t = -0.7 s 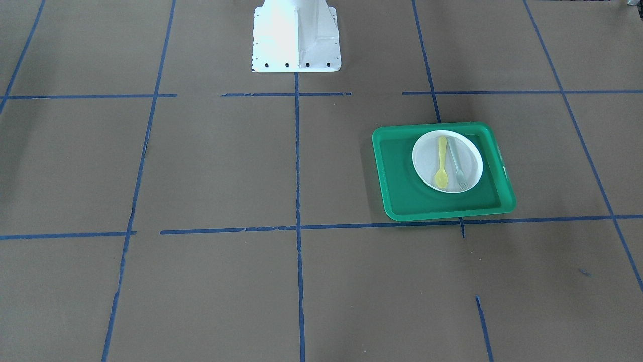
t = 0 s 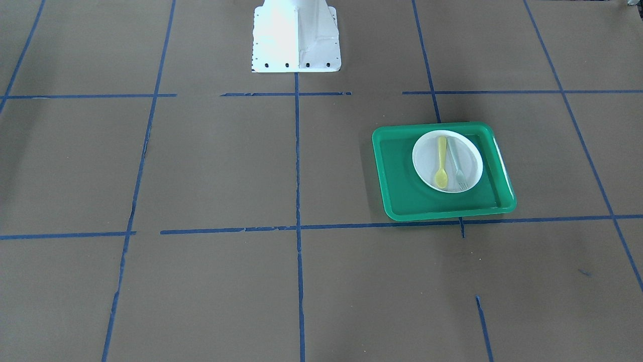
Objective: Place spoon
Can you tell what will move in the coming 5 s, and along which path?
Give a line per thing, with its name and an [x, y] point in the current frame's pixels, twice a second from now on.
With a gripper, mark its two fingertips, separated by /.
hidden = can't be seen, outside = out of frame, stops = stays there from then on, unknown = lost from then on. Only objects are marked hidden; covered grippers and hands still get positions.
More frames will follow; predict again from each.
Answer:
yellow plastic spoon: [441, 164] [441, 164] [441, 164] [441, 164] [441, 164] [441, 164] [441, 164] [441, 164] [441, 159] [440, 152] [433, 154]
robot's left gripper: outside [621, 137]/[580, 133] [524, 144]/[484, 144] [476, 162]/[442, 163] [462, 172]/[434, 172] [453, 174]/[430, 173] [449, 171]/[427, 170] [447, 171]/[428, 170] [441, 170]/[434, 170] [439, 164]/[433, 164] [447, 150]/[441, 149]

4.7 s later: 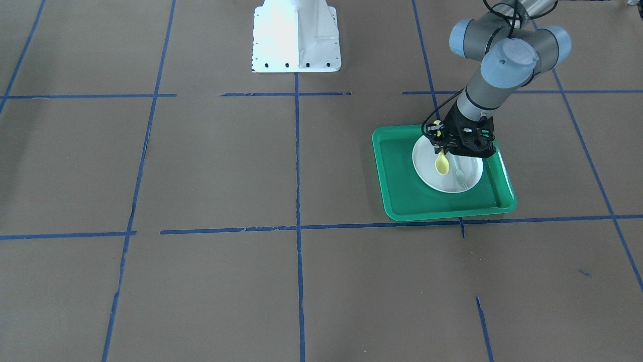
yellow plastic spoon: [440, 150] [427, 157] [414, 163] [403, 169] stops
robot's left gripper: [442, 156]/[436, 155] [440, 151]/[434, 151] [413, 168]/[408, 168] [402, 175]/[397, 175] [404, 175]/[395, 174] [416, 170]/[389, 169] [479, 169]/[438, 164] [634, 179]/[581, 170] outside outside outside

